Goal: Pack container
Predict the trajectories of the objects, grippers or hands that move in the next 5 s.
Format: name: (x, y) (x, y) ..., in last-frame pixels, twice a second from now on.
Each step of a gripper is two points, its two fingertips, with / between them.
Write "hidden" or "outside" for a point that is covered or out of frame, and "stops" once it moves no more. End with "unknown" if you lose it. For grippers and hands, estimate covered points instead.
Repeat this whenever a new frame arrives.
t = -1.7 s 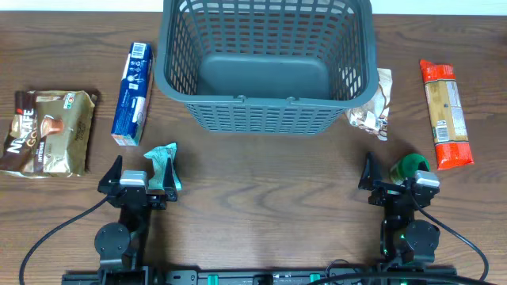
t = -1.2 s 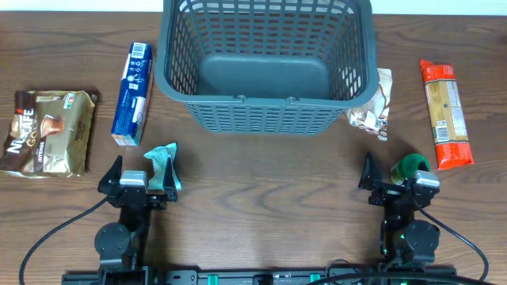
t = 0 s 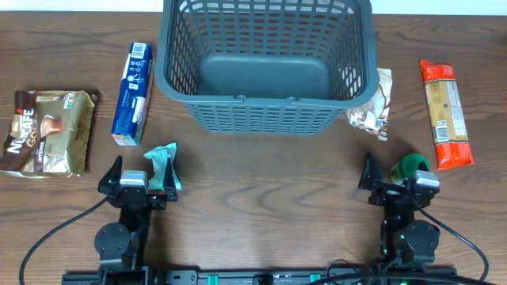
right gripper: (369, 153)/(421, 162) (369, 153)/(421, 162) (369, 153)/(421, 162) (369, 153)/(420, 162) (380, 146)/(434, 158) (406, 109)/(462, 126) (416, 68)/(465, 84) (398, 74)/(444, 84) (384, 78)/(426, 85) (377, 82)/(414, 91) (363, 101)/(396, 108)

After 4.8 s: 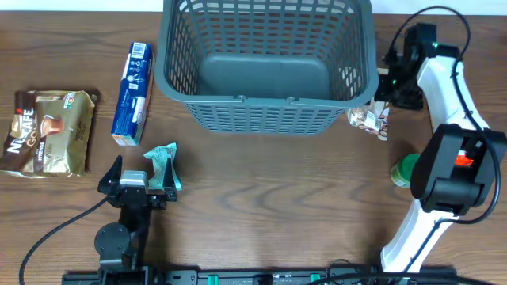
cream and brown snack pouch: (370, 103) (369, 100) (368, 99) (377, 93) (408, 77) (433, 65) (407, 89) (357, 131) stops
right gripper: (375, 89)/(410, 98) (359, 107)/(382, 112) (363, 106)/(372, 109) (370, 101)/(379, 104) (396, 91)/(406, 94) (421, 90)/(430, 93) (423, 89)/(433, 93) (416, 86)/(427, 90) (401, 96)/(436, 107) (378, 109)/(416, 124) (359, 126)/(394, 141)

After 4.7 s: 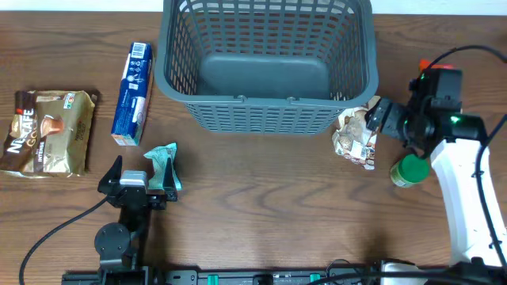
cream and brown snack pouch: (357, 131) (357, 131) (357, 131) (357, 132) (356, 132) (356, 132) (362, 132) (367, 134) (386, 108) (418, 63) (396, 37)
right gripper: (368, 116)/(406, 131) (353, 133)/(387, 148) (346, 127)/(380, 144) (345, 124)/(378, 140) (343, 121)/(376, 136) (342, 119)/(375, 133) (353, 123)/(371, 131) (360, 126)/(369, 130) (378, 102)/(388, 106) (409, 71)/(418, 76) (392, 56)/(402, 61)

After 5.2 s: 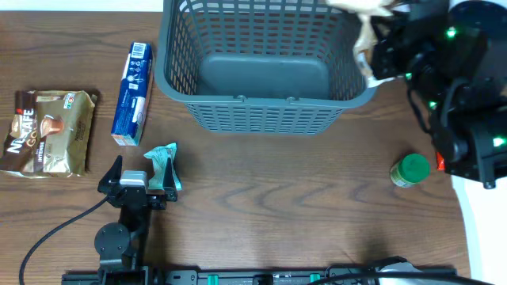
cream and brown snack pouch: (375, 32) (300, 44) (281, 70) (277, 83) stops
right gripper: (375, 54)/(386, 58) (309, 54)/(317, 60) (285, 69)/(293, 76) (269, 83)/(295, 87) (309, 44)/(350, 49) (364, 53)/(407, 70) (418, 86)/(458, 119) (411, 119)/(447, 157) (403, 144)/(433, 189) (400, 148)/(426, 195) (397, 150)/(422, 196)

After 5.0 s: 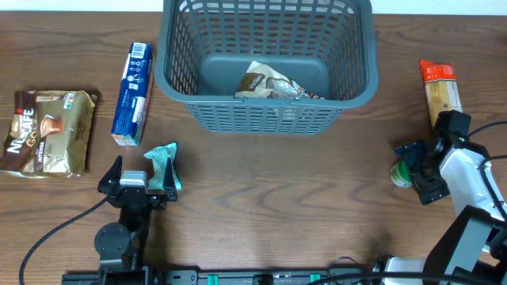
cream and brown snack pouch: (277, 85) (277, 85) (277, 85) (277, 85) (277, 85) (277, 85) (277, 85) (277, 85) (274, 86) (270, 88) (266, 90)
green-lidded jar: (410, 170) (410, 170) (410, 171) (420, 165) (450, 113) (425, 44) hidden hidden (302, 85) (301, 79) (300, 69)
right gripper: (397, 150)/(422, 196) (396, 150)/(421, 195) (396, 155)/(419, 193) (408, 152)/(425, 180) (434, 102)/(452, 133) (397, 38)/(418, 81) (342, 50)/(358, 84) (287, 62)/(298, 87) (281, 63)/(290, 90) (296, 47)/(302, 77) (324, 18)/(328, 52)

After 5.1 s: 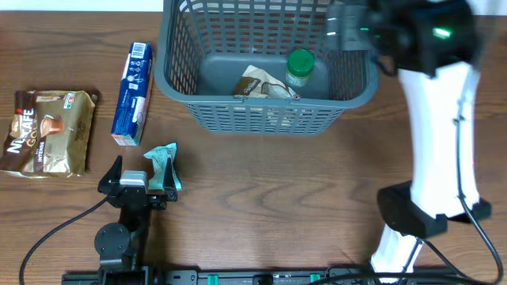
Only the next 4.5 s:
orange-ended spaghetti packet: hidden (446, 114) (446, 114) (446, 114) (446, 114) (445, 114) (444, 114) (441, 112) (430, 103) (431, 103)
right gripper: (330, 13)/(333, 48) (471, 11)/(459, 40) (456, 48)/(462, 69) (442, 85)/(465, 98) (427, 122)/(467, 127) (426, 124)/(466, 132) (424, 125)/(465, 138) (419, 125)/(460, 141) (401, 119)/(441, 133) (413, 119)/(451, 134)

